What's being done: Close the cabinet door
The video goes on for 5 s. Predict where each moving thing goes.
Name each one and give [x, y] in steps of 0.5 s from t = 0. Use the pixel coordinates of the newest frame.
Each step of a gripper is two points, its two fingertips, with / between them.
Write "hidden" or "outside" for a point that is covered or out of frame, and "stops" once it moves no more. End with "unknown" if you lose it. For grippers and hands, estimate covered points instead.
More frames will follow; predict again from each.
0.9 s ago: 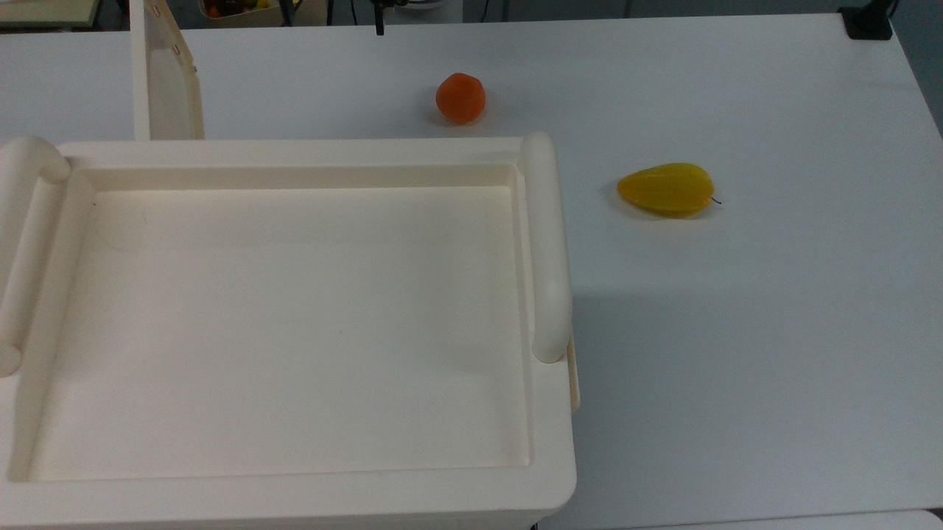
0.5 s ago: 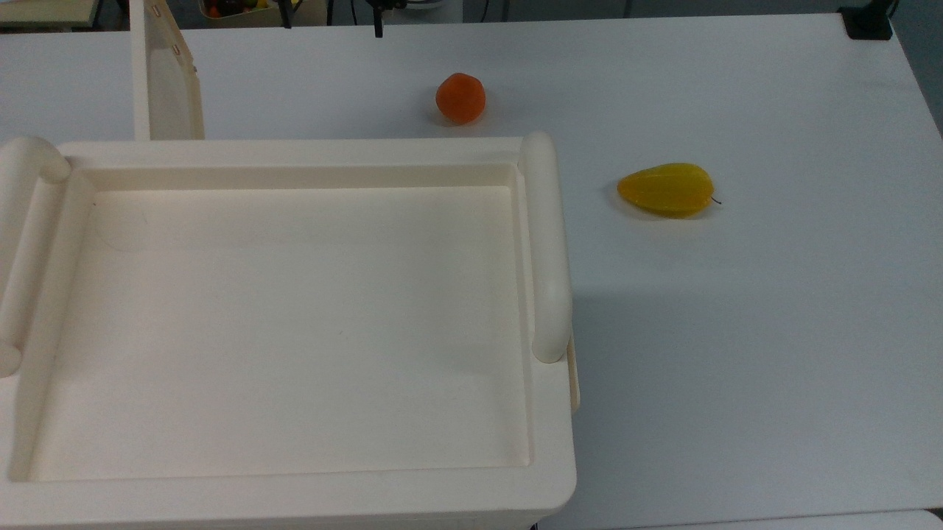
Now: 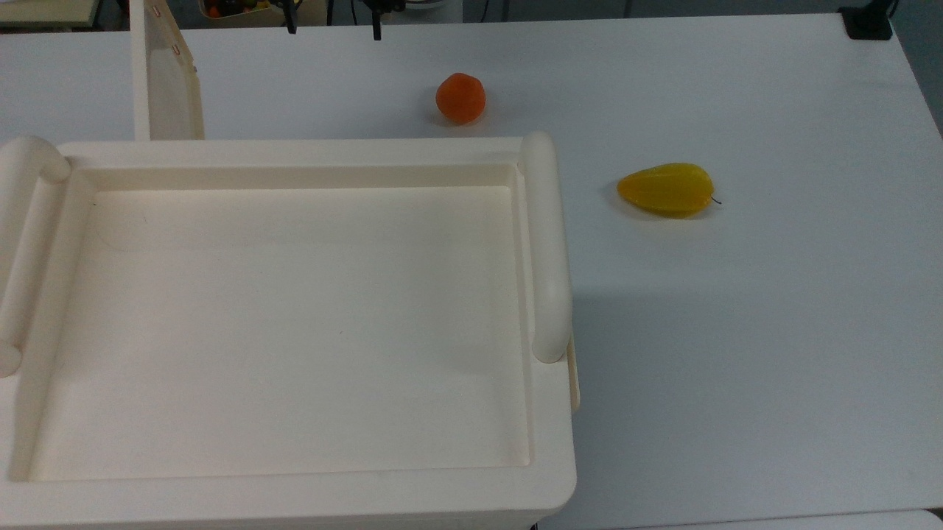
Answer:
cream cabinet door: [168, 100] [168, 100] [168, 100] [168, 100] [168, 100] [168, 100] [183, 100] [247, 110] [308, 142] hidden hidden
black Robotiq gripper: [292, 31]/[377, 38] [315, 40]/[354, 43] [313, 33]/[322, 34] [284, 13]/[293, 15] outside [83, 18]/[92, 17] [126, 44]/[136, 41] [211, 61]/[221, 55] [302, 98]/[312, 94] [347, 148]/[357, 146] [359, 173]/[369, 172]

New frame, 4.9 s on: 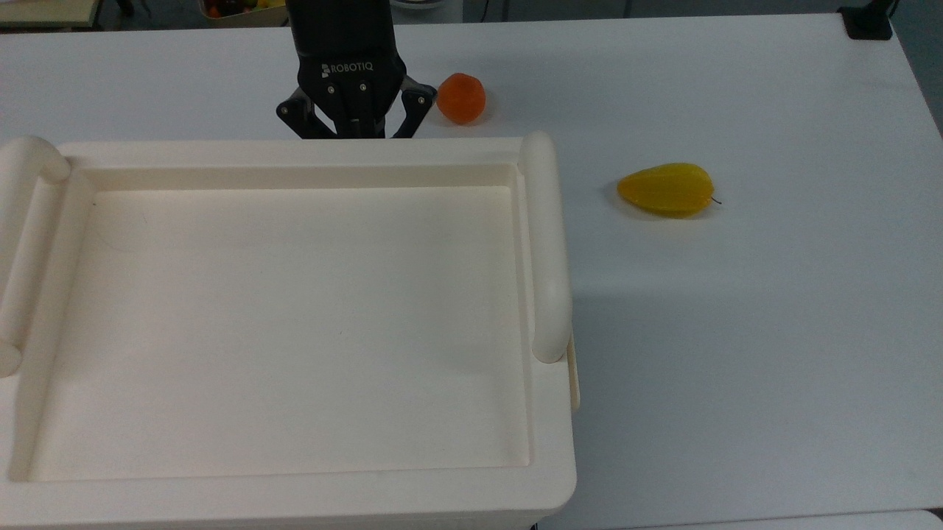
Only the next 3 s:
black Robotiq gripper: [359, 172]/[370, 171] [358, 177]/[368, 175] [362, 174]/[372, 173] [367, 131]/[376, 131] [364, 67]/[373, 67] [362, 37]/[372, 37] [325, 31]/[398, 32]

